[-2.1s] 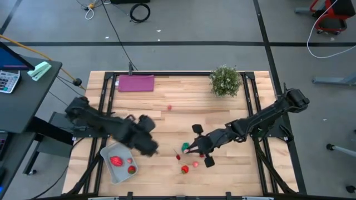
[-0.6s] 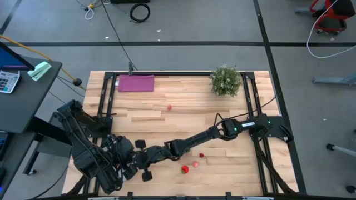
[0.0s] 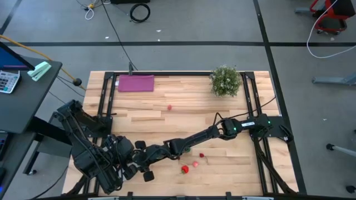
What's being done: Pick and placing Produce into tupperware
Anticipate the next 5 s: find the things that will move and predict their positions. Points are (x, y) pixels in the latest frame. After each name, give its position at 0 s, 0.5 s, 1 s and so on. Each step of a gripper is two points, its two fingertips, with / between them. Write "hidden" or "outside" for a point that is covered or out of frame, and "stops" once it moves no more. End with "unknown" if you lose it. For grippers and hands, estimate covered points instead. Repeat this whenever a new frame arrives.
robot's left gripper: (134, 152)/(135, 153) (137, 148)/(138, 149) (147, 127)/(149, 128) (155, 112)/(157, 115) (157, 98)/(158, 100) (142, 95)/(143, 97) (137, 94)/(138, 96) (154, 108)/(155, 109) (166, 105)/(169, 110) (168, 105)/(171, 110) (164, 114)/(165, 115)
robot's right gripper: (130, 170)/(128, 164) (163, 163)/(160, 158) (197, 141)/(196, 136) (216, 124)/(217, 120) (217, 131)/(218, 127) (219, 132)/(220, 128) (220, 133)/(221, 129) (218, 123)/(220, 120) stops

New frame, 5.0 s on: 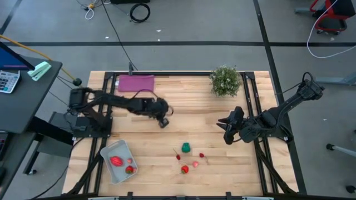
clear plastic tupperware: (119, 162) (119, 162) (119, 162) (121, 161) (128, 158) (152, 147) (160, 143) stops
red pepper: (116, 161) (116, 161) hidden hidden hidden (148, 146) (157, 141) stops
red strawberry: (130, 170) (130, 170) (130, 170) (130, 170) hidden (164, 151) hidden hidden hidden (165, 151) hidden
pink cherry: (134, 169) (134, 169) (134, 169) (134, 169) hidden (170, 153) (170, 153) (171, 153) (170, 153) (170, 153) hidden
dark red cherry: (201, 155) (201, 155) (201, 155) (201, 155) (201, 155) (201, 155) (201, 155) (201, 155) (201, 155) (200, 154) (182, 151)
robot's left gripper: (164, 114)/(165, 115) (142, 148)/(142, 148) (126, 159)/(127, 160) (128, 156)/(131, 161) (140, 151)/(143, 158) (167, 135)/(170, 141) (171, 132)/(173, 137) (178, 133)/(179, 138) (177, 131)/(177, 135) stops
robot's right gripper: (217, 124)/(218, 121) (217, 125)/(218, 122) (216, 125)/(218, 122) (216, 125)/(218, 122) (216, 124)/(218, 121) (216, 123)/(218, 120) (208, 143)/(209, 139) (209, 157)/(210, 154) (203, 160)/(204, 157) (202, 157)/(202, 156) (187, 145)/(187, 145)

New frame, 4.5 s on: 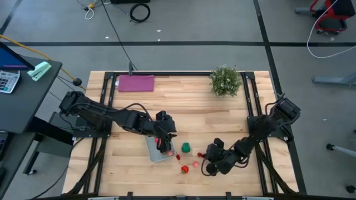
clear plastic tupperware: (160, 143) (160, 143) (160, 143) (163, 144) (168, 144) (172, 145) stops
red pepper: (158, 142) (158, 142) (158, 142) (160, 142) (163, 143) (167, 143) stops
red strawberry: (165, 151) hidden hidden hidden hidden (175, 152) stops
pink cherry: (170, 153) hidden hidden hidden hidden (182, 155) stops
pink cherry: hidden hidden (161, 134) (164, 134) (167, 135) (171, 135) stops
dark red cherry: (200, 154) (182, 151) (164, 148) (159, 147) (163, 149) (167, 150) stops
dark red cherry: (178, 157) (178, 157) (178, 157) (180, 158) (184, 160) (187, 161) stops
green bell pepper: (186, 148) (186, 148) (186, 148) (188, 147) (191, 145) (194, 143) (195, 143) (195, 143) (193, 141) hidden hidden
robot's left gripper: (176, 131)/(177, 135) (175, 131)/(176, 133) (169, 121)/(169, 122) (161, 126)/(161, 126) (160, 127)/(160, 128) (158, 127)/(159, 129) stops
robot's right gripper: (202, 157)/(202, 156) (187, 145)/(187, 145) (162, 148)/(162, 148) (160, 147)/(161, 144) (181, 151)/(181, 148) (184, 150)/(184, 144) (198, 153)/(197, 145) (197, 146)/(196, 137) (194, 143)/(194, 136) (194, 142)/(194, 135) (193, 135)/(194, 128)

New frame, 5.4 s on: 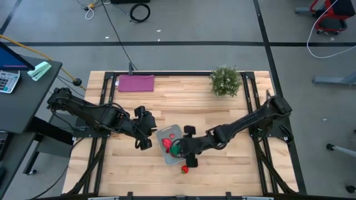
pink cherry: hidden hidden (195, 164) hidden hidden hidden hidden hidden hidden hidden (190, 141)
robot's right gripper: (177, 152)/(177, 145) (178, 154)/(177, 146) (181, 157)/(180, 147) (196, 170)/(195, 160) (194, 166)/(195, 158) (197, 164)/(198, 157) (200, 167)/(201, 159) (200, 165)/(201, 158) (198, 161)/(198, 157) (196, 156)/(196, 155) (195, 142)/(196, 142)

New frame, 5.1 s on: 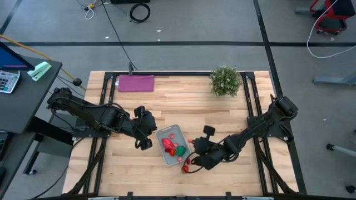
pink cherry: (190, 141) (179, 148) (173, 154) (171, 160) (170, 162) (168, 160) (167, 159) stops
robot's right gripper: (192, 141)/(192, 141) (178, 151)/(178, 149) (177, 154)/(177, 147) (194, 173)/(192, 166) (192, 168)/(190, 163) (188, 165)/(186, 159) (189, 167)/(186, 162) (189, 164)/(187, 160) (192, 162)/(190, 156) (195, 159)/(193, 154) (196, 155)/(194, 149)

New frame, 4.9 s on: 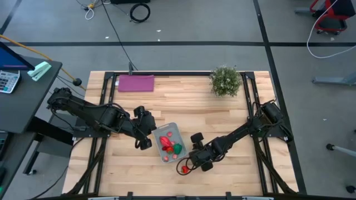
dark red cherry: hidden hidden hidden hidden hidden (190, 146) (172, 151) (172, 153) (171, 155) stops
robot's right gripper: (195, 155)/(193, 149) (197, 154)/(195, 149) (198, 155)/(196, 149) (196, 152)/(195, 149) (193, 151)/(193, 151) (188, 147)/(188, 147) (174, 151)/(174, 151) (174, 153)/(174, 151) (181, 155)/(180, 149) (189, 171)/(188, 164) (182, 176)/(181, 167)

